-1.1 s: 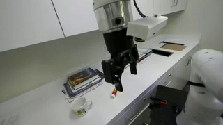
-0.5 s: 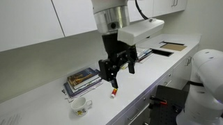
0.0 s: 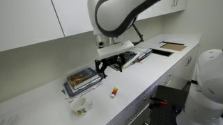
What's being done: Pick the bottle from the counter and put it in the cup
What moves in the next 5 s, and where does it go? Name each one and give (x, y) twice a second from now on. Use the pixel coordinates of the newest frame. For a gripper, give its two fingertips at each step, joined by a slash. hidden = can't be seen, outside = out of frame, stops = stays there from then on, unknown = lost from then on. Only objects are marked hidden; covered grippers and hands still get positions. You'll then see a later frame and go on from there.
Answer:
small red and yellow bottle: (114, 92) (114, 92) (114, 92) (114, 92) (114, 92) (110, 91) (105, 89) hidden hidden hidden hidden
gripper: (120, 72)/(105, 77) (115, 78)/(102, 80) (119, 84)/(109, 84) (119, 89)/(109, 90) (119, 93)/(112, 93) (114, 93)/(111, 93) (103, 85)/(99, 85) (98, 81)/(94, 81) (88, 82)/(84, 82) (79, 92)/(75, 92) (77, 98)/(73, 99)

